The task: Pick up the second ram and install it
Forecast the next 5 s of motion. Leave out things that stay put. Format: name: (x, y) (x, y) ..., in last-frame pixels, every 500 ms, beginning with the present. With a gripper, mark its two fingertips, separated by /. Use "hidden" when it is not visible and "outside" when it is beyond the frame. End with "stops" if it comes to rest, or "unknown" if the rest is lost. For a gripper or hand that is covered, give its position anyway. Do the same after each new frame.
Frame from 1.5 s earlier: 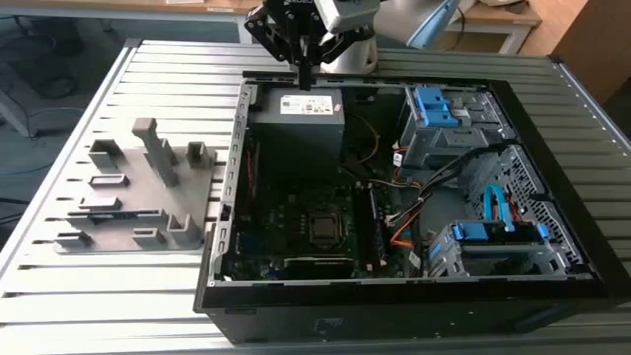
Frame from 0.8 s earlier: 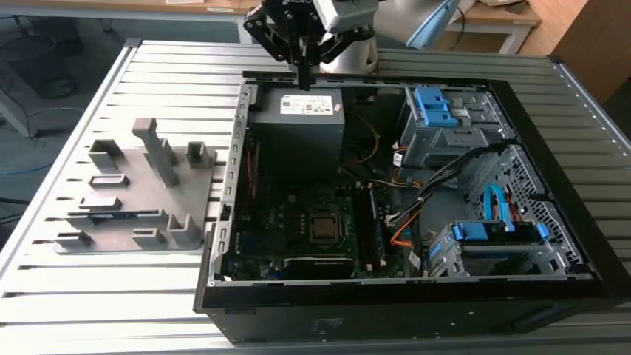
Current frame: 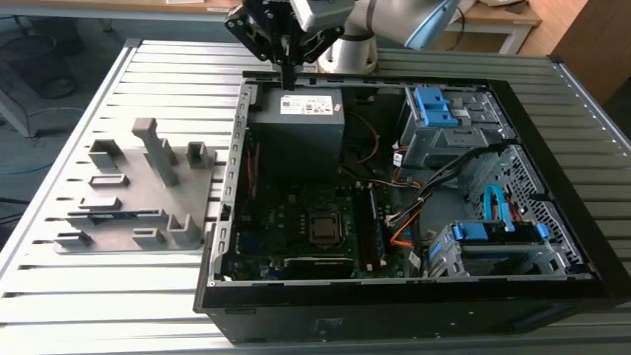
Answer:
gripper: (289, 85)/(288, 85) (279, 85)/(279, 85) (268, 84)/(268, 84) (259, 84)/(259, 84) (251, 84)/(251, 84) (241, 84)/(240, 84) (232, 84)/(232, 84) (224, 84)/(223, 84) (211, 83)/(211, 83) (199, 83)/(199, 83) (190, 83)/(190, 83)

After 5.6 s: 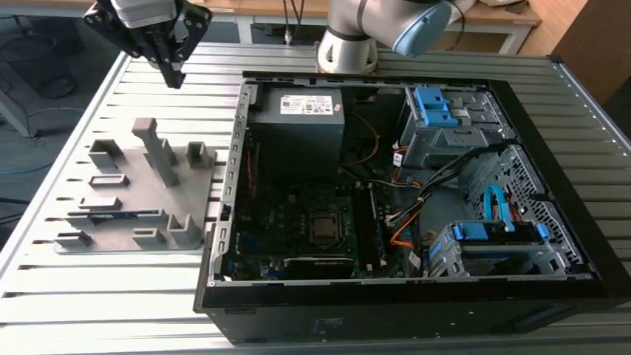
gripper: (178, 83)/(178, 83) (166, 83)/(166, 83) (156, 82)/(156, 82) (149, 83)/(149, 83) (143, 84)/(143, 84) (139, 85)/(139, 85) (138, 86)/(138, 86) (138, 86)/(138, 86) (134, 88)/(134, 88) (128, 91)/(127, 91) (122, 93)/(122, 93)

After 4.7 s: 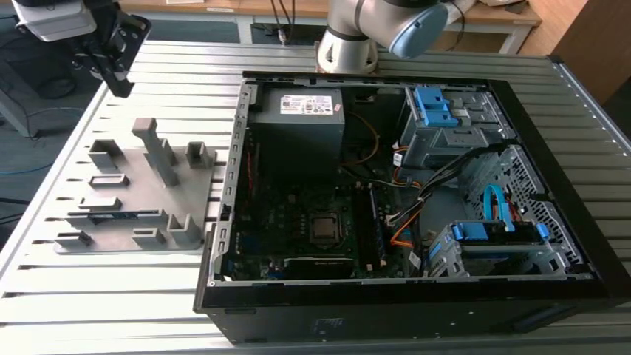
gripper: (125, 92)/(125, 92) (120, 93)/(120, 93) (115, 95)/(114, 95) (109, 96)/(109, 96) (102, 98)/(102, 98) (97, 99)/(96, 99) (92, 100)/(92, 100) (87, 102)/(87, 102) (83, 103)/(83, 103) (82, 106)/(81, 106) (82, 109)/(82, 109)

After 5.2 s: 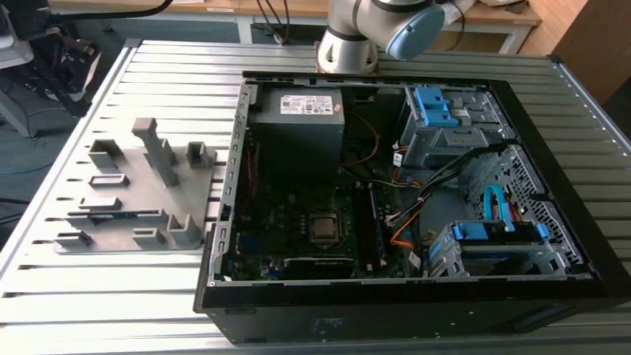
gripper: (82, 111)/(82, 111) (82, 113)/(81, 113) (81, 115)/(81, 115) (80, 118)/(80, 118) (80, 120)/(80, 120) (80, 123)/(80, 123) (80, 126)/(80, 126) (80, 129)/(80, 129) (80, 131)/(80, 131) (81, 134)/(81, 134) (81, 138)/(81, 138)

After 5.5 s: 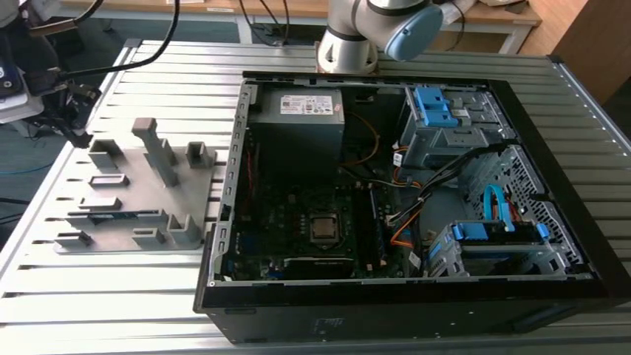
gripper: (83, 143)/(83, 143) (84, 149)/(84, 149) (83, 159)/(83, 159) (86, 164)/(86, 164) (89, 168)/(89, 168) (91, 170)/(91, 170) (93, 172)/(93, 172) (94, 174)/(94, 174) (96, 176)/(96, 176) (98, 179)/(98, 179) (100, 183)/(100, 183)

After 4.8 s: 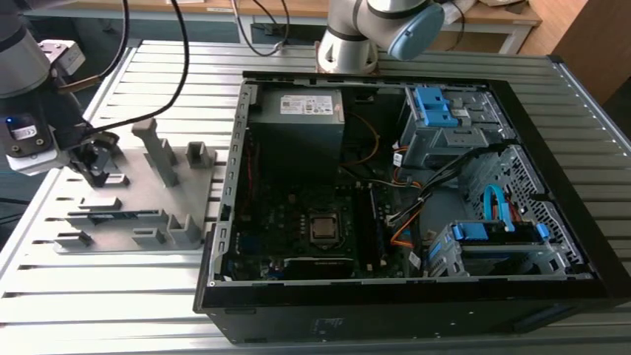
gripper: (99, 181)/(99, 181) (102, 185)/(102, 185) (106, 189)/(105, 189) (105, 195)/(105, 195) (105, 202)/(105, 202) (110, 207)/(110, 207) stops

